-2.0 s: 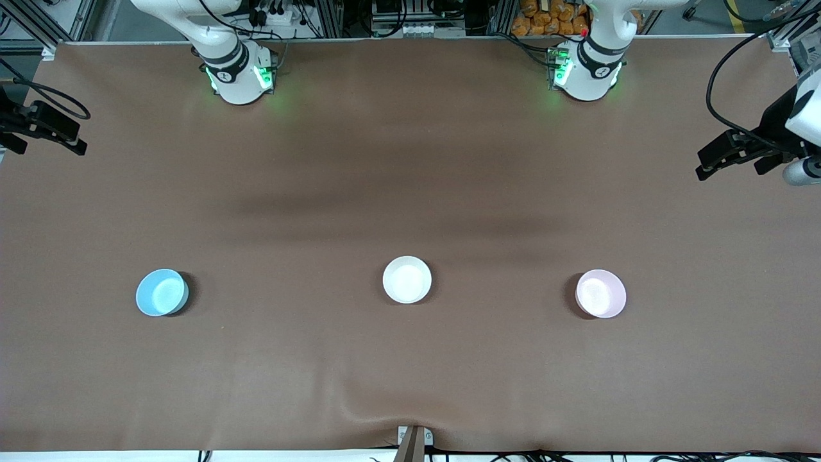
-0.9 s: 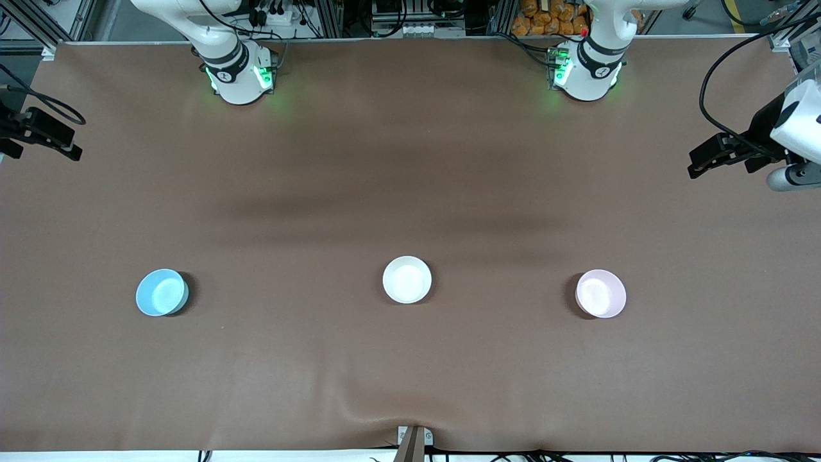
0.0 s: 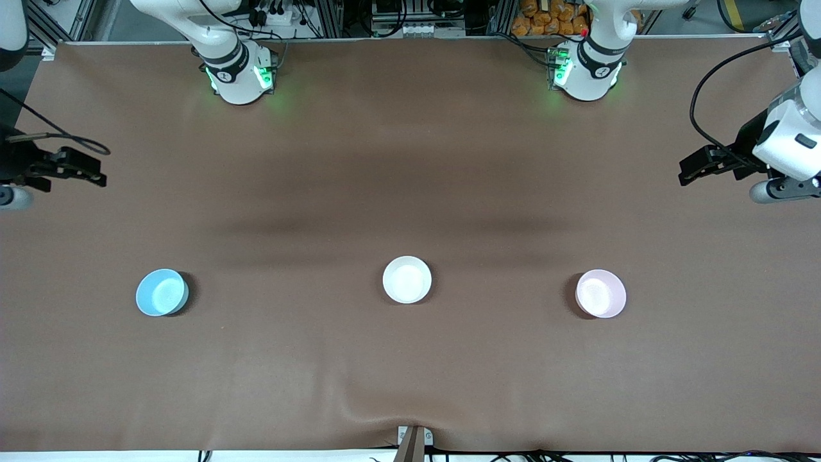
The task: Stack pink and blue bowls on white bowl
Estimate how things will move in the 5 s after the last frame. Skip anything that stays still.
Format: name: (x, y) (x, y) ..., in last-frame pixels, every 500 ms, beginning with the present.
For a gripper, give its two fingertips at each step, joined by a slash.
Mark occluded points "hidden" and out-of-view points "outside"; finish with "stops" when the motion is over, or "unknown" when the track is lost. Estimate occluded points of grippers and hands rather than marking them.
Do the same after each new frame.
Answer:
robot's left gripper: (683, 181)/(733, 175) (677, 190)/(725, 184) (671, 199)/(717, 192) (672, 203)/(717, 198) (665, 211)/(709, 207) (671, 214)/(714, 212) (664, 216)/(707, 215) (663, 221)/(705, 222) (672, 224)/(714, 225) (656, 239)/(696, 241) (628, 267)/(665, 271)
robot's right gripper: (53, 186)/(104, 181) (57, 186)/(109, 178) (35, 196)/(88, 189) (42, 205)/(95, 195) (47, 208)/(100, 198) (50, 208)/(103, 197) (60, 206)/(112, 194) (59, 206)/(111, 194) (50, 203)/(103, 195) (23, 199)/(78, 195) (31, 183)/(82, 188)

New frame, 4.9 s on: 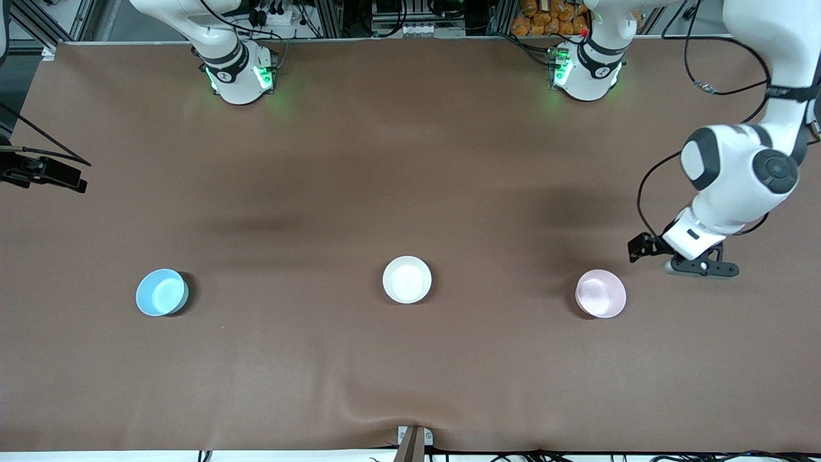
pink bowl: (600, 294) (599, 293) (598, 292) (593, 289) (560, 283) (499, 273) (458, 269) (420, 266) (411, 270) (406, 276) (407, 278)
robot's left gripper: (633, 260)/(671, 264) (619, 286)/(647, 288) (618, 291)/(624, 291) (613, 292)/(614, 292) (578, 286)/(580, 286) (518, 274)/(519, 274) (456, 259)/(457, 259) (436, 265)/(437, 265) (431, 269)/(432, 269) (423, 274)/(425, 273) (417, 276)/(431, 275)
robot's right gripper: (31, 183)/(83, 187) (27, 191)/(79, 196) (61, 218)/(110, 221) (62, 236)/(108, 241) (60, 238)/(104, 245) (90, 263)/(131, 269) (96, 270)/(136, 275) (104, 282)/(141, 284) (117, 289)/(153, 291) (126, 287)/(158, 288) (140, 286)/(147, 286)

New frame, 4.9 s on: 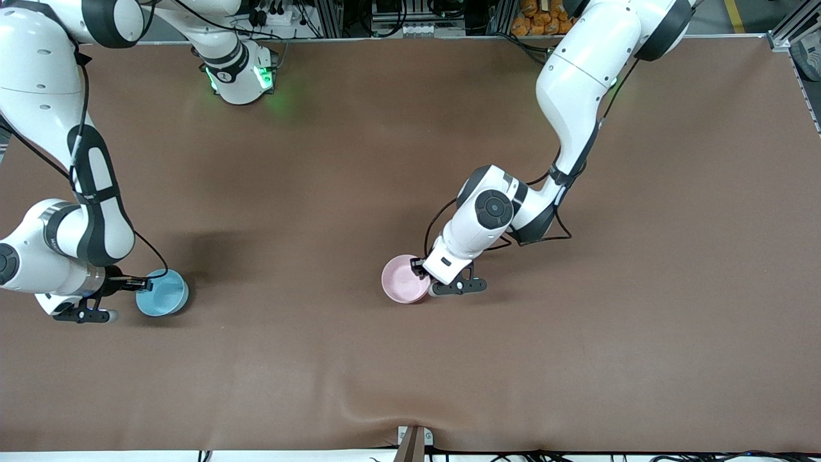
blue bowl: (162, 293) (171, 290) (187, 289) (249, 297) (306, 299) (354, 299) (394, 282) (399, 282) (405, 281) stops
robot's left gripper: (421, 276)/(428, 275) (418, 277)/(451, 275) (485, 261)/(526, 256) (565, 229)/(611, 225) (594, 193)/(644, 188) (625, 182)/(678, 176) (651, 177)/(707, 173) (690, 173)/(748, 168) (702, 173)/(760, 166) (710, 174)/(766, 166) (709, 174)/(764, 166)
robot's right gripper: (137, 286)/(150, 286) (142, 286)/(144, 286) (163, 288)/(164, 288) (220, 293)/(222, 293) (292, 283)/(293, 284) (333, 288)/(334, 288) (379, 266)/(380, 267) (381, 268)/(382, 268) (390, 266)/(391, 267) (387, 263)/(389, 264) (372, 259)/(392, 278)

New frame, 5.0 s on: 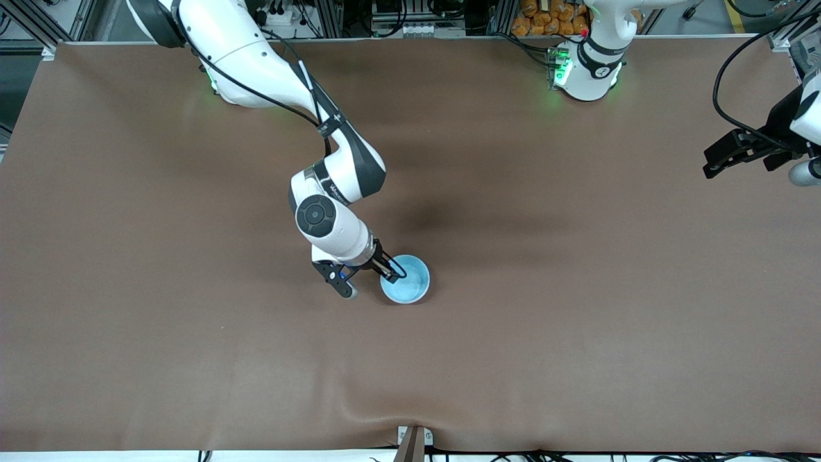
robot's right gripper: (374, 259)/(393, 276) (299, 272)/(330, 292) (200, 270)/(237, 281) (97, 232)/(141, 235) (22, 180)/(75, 177) (29, 174)/(80, 179) (24, 172)/(76, 177) (37, 172)/(88, 175) stops

